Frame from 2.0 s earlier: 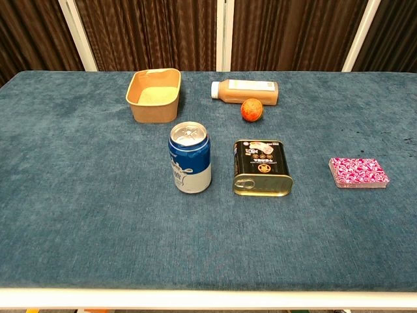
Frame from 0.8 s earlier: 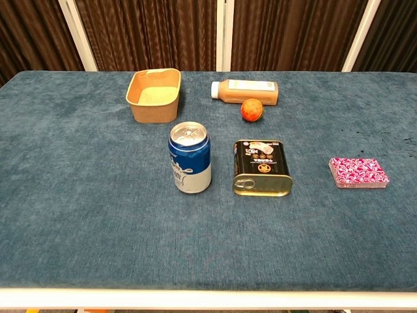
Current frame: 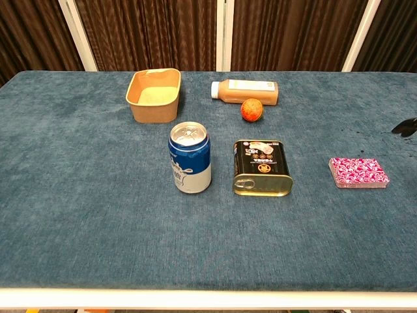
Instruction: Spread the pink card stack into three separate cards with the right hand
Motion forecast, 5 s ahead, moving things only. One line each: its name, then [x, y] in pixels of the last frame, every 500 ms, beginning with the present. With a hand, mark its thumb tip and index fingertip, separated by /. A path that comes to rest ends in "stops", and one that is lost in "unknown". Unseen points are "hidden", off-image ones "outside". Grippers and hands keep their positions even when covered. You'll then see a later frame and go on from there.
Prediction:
pink patterned card: [359, 171] [359, 171] [359, 171] [359, 171] [359, 170] [358, 171] [358, 165] [350, 152] [325, 135] [310, 137] [306, 143]
five-fingered robot hand: [416, 175]/[392, 132] [388, 183]/[362, 145] [369, 185]/[347, 151] [363, 185]/[342, 154] [360, 185]/[341, 156] [358, 185]/[341, 158] [358, 180]/[341, 153] [350, 167]/[333, 140] [328, 149]/[311, 124] [311, 151]/[296, 127] [315, 152]/[299, 127]

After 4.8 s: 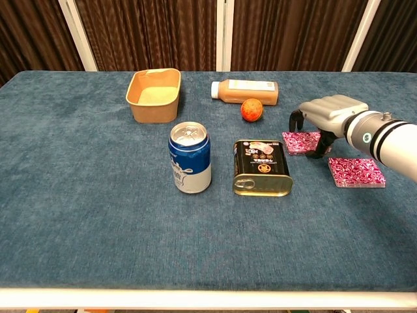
pink patterned card: [356, 172] [356, 172] [356, 172] [356, 172] [356, 172] [356, 172] [356, 172] [356, 170] [358, 153] [364, 128] [359, 132]
five-fingered robot hand: [306, 155]/[292, 132] [328, 148]/[309, 120] [355, 161]/[331, 131] [366, 180]/[339, 147] [363, 186]/[337, 154] [359, 187]/[336, 156] [358, 187]/[339, 158] [358, 184]/[339, 156] [359, 168]/[340, 140] [364, 142]/[348, 117] [360, 145]/[343, 122]

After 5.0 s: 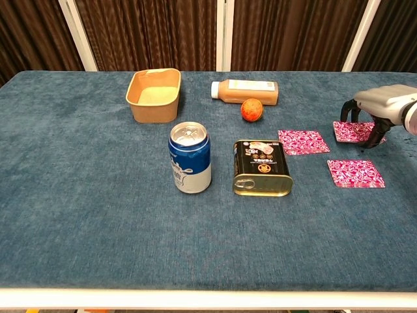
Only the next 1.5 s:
five-fingered robot hand: [360, 145]/[343, 122] [364, 148]/[340, 113] [379, 131]/[358, 78] outside

